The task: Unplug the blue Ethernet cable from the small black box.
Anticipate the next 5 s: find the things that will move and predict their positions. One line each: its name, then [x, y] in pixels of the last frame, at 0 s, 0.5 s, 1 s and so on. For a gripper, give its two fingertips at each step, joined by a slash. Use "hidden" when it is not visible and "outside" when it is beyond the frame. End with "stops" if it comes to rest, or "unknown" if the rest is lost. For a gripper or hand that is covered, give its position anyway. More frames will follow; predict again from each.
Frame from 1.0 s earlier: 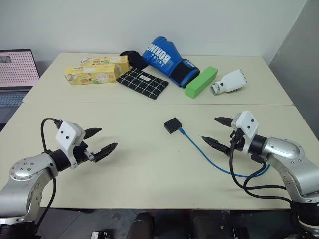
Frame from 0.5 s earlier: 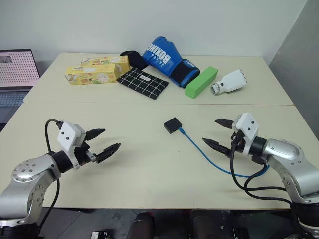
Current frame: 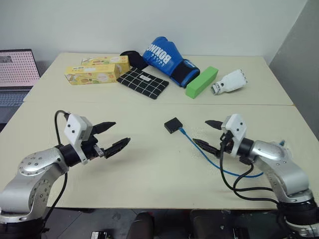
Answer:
small black box: [173, 125] [173, 125] [173, 125] [156, 124] [143, 134] [140, 133] [141, 136] [143, 141] [146, 144] [147, 147] [147, 148]
blue Ethernet cable: [234, 159] [234, 159] [234, 159] [226, 148] [217, 144] [216, 143] [217, 144] [218, 147] [220, 149] [222, 151] [222, 152]
left gripper: [116, 123]/[131, 138] [132, 134]/[140, 154] [131, 135]/[139, 154] [132, 129]/[141, 141] [142, 129]/[148, 140] [143, 134]/[147, 139] [143, 137]/[147, 141] [146, 142]/[150, 147] [150, 146]/[153, 152] [152, 149]/[155, 155] [152, 150]/[154, 156]
right gripper: [205, 121]/[192, 139] [187, 125]/[173, 136] [182, 127]/[178, 130] [166, 120]/[165, 124] [152, 125]/[152, 131] [149, 124]/[150, 130] [152, 127]/[155, 141] [157, 132]/[158, 150] [158, 135]/[157, 151] [159, 138]/[156, 151] [158, 143]/[157, 147]

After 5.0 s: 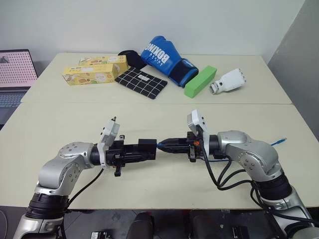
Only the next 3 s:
small black box: [147, 148] [148, 151] [136, 148] [123, 137] [110, 127] [101, 125] [101, 126]
blue Ethernet cable: [222, 152] [222, 153] [230, 151] [236, 147] [242, 147] [246, 147] [246, 147]
left gripper: [152, 150]/[154, 156] [152, 152]/[155, 158] [141, 150]/[143, 154] [126, 137]/[130, 141] [111, 126]/[116, 129] [95, 124]/[111, 125] [89, 132]/[109, 135]
right gripper: [158, 143]/[157, 147] [159, 146]/[159, 150] [178, 134]/[178, 137] [178, 120]/[176, 127] [171, 117]/[167, 128] [166, 118]/[162, 131] [167, 121]/[164, 135]

